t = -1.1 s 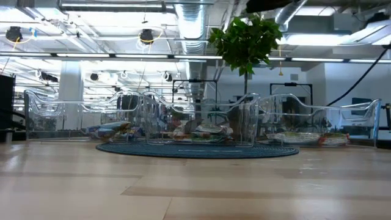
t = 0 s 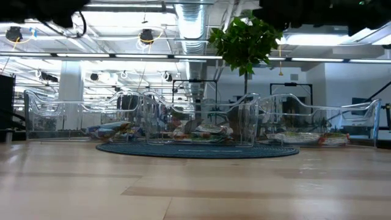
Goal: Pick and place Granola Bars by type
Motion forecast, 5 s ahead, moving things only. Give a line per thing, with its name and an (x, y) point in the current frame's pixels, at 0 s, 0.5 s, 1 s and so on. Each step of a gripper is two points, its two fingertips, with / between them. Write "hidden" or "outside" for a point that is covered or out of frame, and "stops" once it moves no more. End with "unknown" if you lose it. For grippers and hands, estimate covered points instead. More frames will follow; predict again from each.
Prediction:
robot's left gripper: outside (100, 17)/(96, 14) (105, 48)/(102, 46) (104, 48)/(101, 46) (104, 55)/(100, 53) stops
robot's right gripper: (259, 2)/(252, 11) (247, 29)/(242, 36) (268, 27)/(258, 35) (303, 24)/(288, 33) (308, 44)/(294, 53) (320, 33)/(305, 41) (315, 49)/(303, 55) (310, 56)/(300, 61) stops

